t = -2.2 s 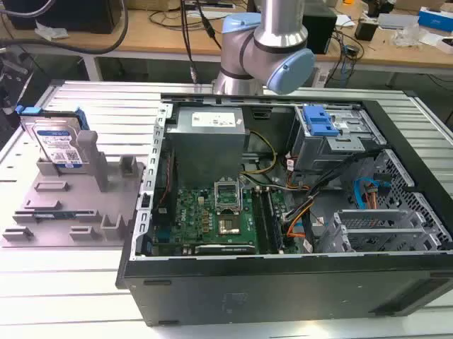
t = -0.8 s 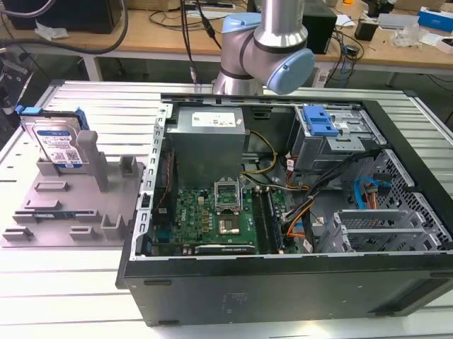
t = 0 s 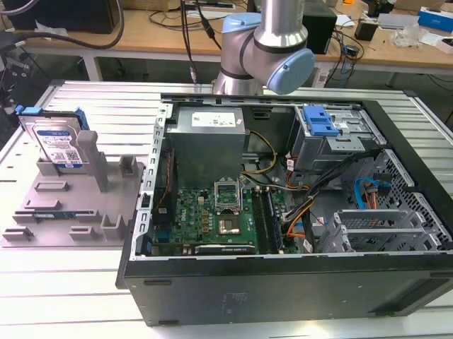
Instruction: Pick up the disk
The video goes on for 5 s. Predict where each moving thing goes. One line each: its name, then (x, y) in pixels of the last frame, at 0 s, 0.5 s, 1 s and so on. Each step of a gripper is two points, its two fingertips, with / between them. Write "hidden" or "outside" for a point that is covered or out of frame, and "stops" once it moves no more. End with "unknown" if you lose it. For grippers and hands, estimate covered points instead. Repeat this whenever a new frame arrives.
black robot gripper: (17, 128)/(20, 118) (19, 128)/(18, 119) (20, 128)/(16, 120) (22, 128)/(15, 121) (23, 128)/(13, 122) stops

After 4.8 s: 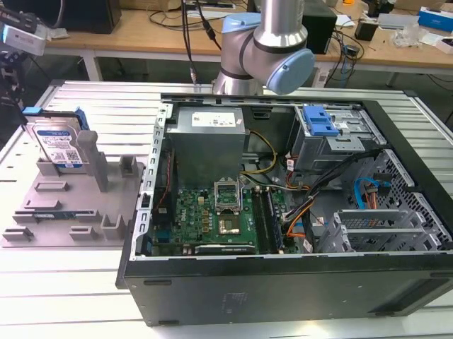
black robot gripper: (25, 129)/(10, 123) (23, 129)/(11, 121) (22, 128)/(15, 119) (20, 126)/(22, 115) (17, 124)/(28, 112) (18, 123)/(30, 110) (19, 122)/(31, 109) (20, 121)/(32, 108) (21, 120)/(33, 107) (23, 121)/(34, 107) (25, 123)/(36, 109)

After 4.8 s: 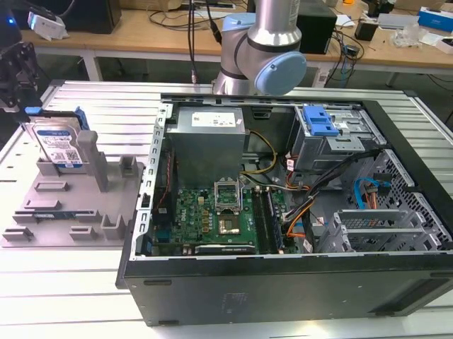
black robot gripper: (24, 122)/(35, 108) (26, 124)/(37, 110) (28, 126)/(38, 112) (29, 129)/(40, 114) (30, 130)/(40, 115) (31, 131)/(40, 116) (31, 132)/(41, 117) (33, 132)/(40, 120) stops

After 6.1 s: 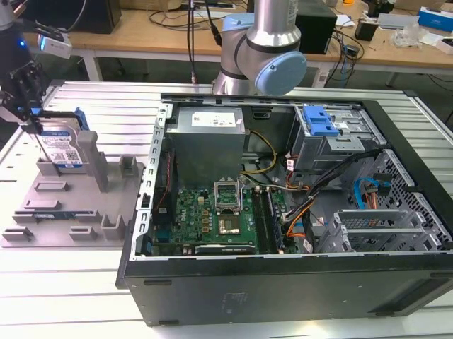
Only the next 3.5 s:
hard disk in blue caddy: (60, 141) (56, 131) (51, 121) (47, 110) (42, 100) (34, 83) (26, 65) (21, 54)
black robot gripper: (35, 132)/(39, 124) (28, 120)/(33, 111) (22, 109)/(26, 99) (15, 97)/(20, 87) (8, 85)/(14, 75) outside outside outside

